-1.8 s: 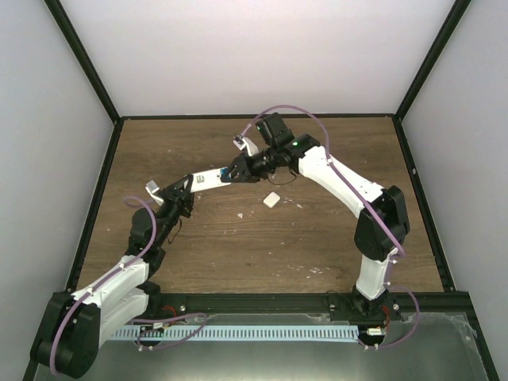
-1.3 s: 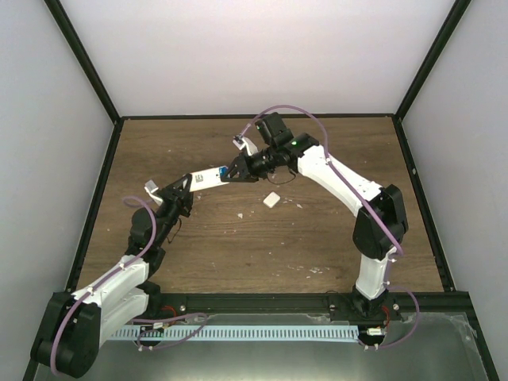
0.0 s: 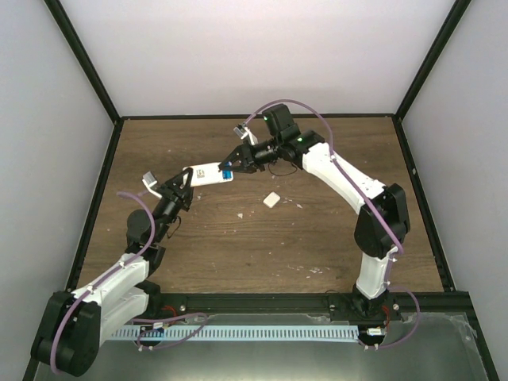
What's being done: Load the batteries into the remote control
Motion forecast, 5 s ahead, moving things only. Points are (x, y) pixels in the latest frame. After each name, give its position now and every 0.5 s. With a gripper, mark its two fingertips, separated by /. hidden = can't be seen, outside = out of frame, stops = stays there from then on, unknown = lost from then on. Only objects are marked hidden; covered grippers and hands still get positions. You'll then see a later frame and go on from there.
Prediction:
white remote control: (209, 175) (210, 176) (202, 178) (211, 184) (218, 190) (221, 197) (222, 203) stops
white battery cover: (271, 200) (271, 200) (271, 200) (271, 200) (271, 200) hidden hidden (269, 202) (256, 189) (245, 199) (240, 207)
blue battery: (226, 168) (229, 171) (220, 175) (229, 184) (235, 192) (237, 201) (238, 207) (238, 206) (240, 205) (240, 207) hidden
robot's left gripper: (195, 171)/(193, 169) (196, 172)/(195, 170) (188, 172)/(189, 170) (197, 176)/(198, 174) (207, 181)/(208, 179) (210, 187)/(211, 185) (212, 191)/(213, 189) (213, 191)/(215, 189) (218, 185)/(219, 183) stops
robot's right gripper: (221, 168)/(223, 169) (224, 164)/(230, 166) (265, 131)/(295, 129) (277, 177)/(302, 167) (270, 192)/(290, 175) (263, 206)/(280, 188) (266, 209)/(278, 195) (269, 206)/(276, 197) (251, 194)/(259, 184) (244, 210)/(251, 200) (240, 213)/(247, 202)

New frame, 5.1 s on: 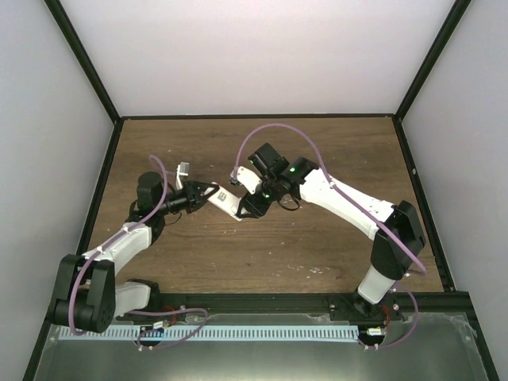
white remote control: (225, 202) (225, 209) (225, 214) stops
white battery cover: (240, 208) (245, 200) (243, 204) (242, 212) (239, 221) (237, 220) (237, 221) stops
robot's left gripper: (218, 189)/(219, 187) (216, 197)/(217, 196) (216, 204)/(217, 202) stops
robot's right gripper: (240, 213)/(247, 202) (245, 205)/(253, 195) (246, 210)/(252, 199) (244, 218)/(249, 207) (241, 226)/(245, 215) (239, 224)/(242, 212) (240, 227)/(243, 215) (239, 230)/(242, 216) (237, 233)/(243, 213) (234, 221)/(240, 198) (244, 213)/(250, 197)

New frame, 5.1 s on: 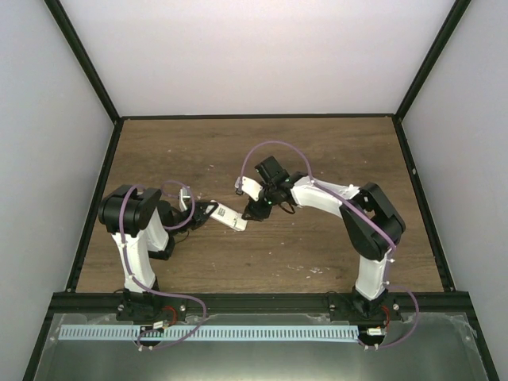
robot's right gripper: (244, 216)/(250, 200) (242, 224)/(247, 210) (240, 226)/(244, 214) (239, 225)/(243, 215) (239, 224)/(242, 215) (238, 221)/(242, 214) (238, 219)/(243, 209) (239, 217)/(244, 208) stops

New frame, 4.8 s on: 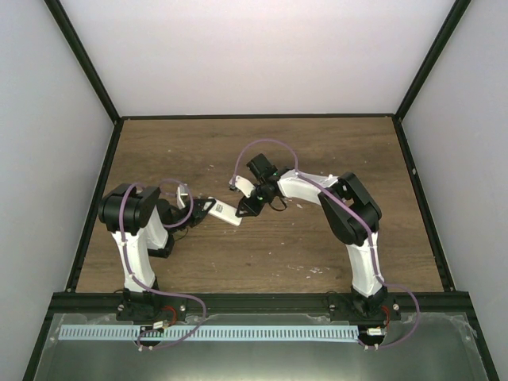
white remote control: (223, 211) (227, 206) (234, 199) (241, 201) (242, 203) (241, 204) (256, 196) (270, 187) (253, 208) stops
white battery cover: (236, 218) (241, 213) (248, 209) (252, 214) (252, 216) (251, 218) (266, 207) hidden hidden hidden hidden
robot's left gripper: (214, 201)/(215, 200) (217, 200)/(218, 199) (224, 187)/(224, 186) (234, 186)/(233, 186) (235, 186)/(235, 186) (236, 187)/(234, 188) (205, 183)/(210, 180) (186, 171)/(206, 166) (175, 181)/(197, 172) (174, 183)/(197, 174) (169, 158)/(193, 151)
robot's right gripper: (238, 214)/(240, 210) (231, 205)/(237, 195) (245, 190)/(256, 177) (247, 204)/(253, 195) (246, 210)/(247, 207) (246, 212)/(247, 210) (257, 208)/(259, 206) (274, 193)/(277, 190) (259, 206)/(262, 202) (250, 216)/(261, 200) (256, 182)/(282, 166)

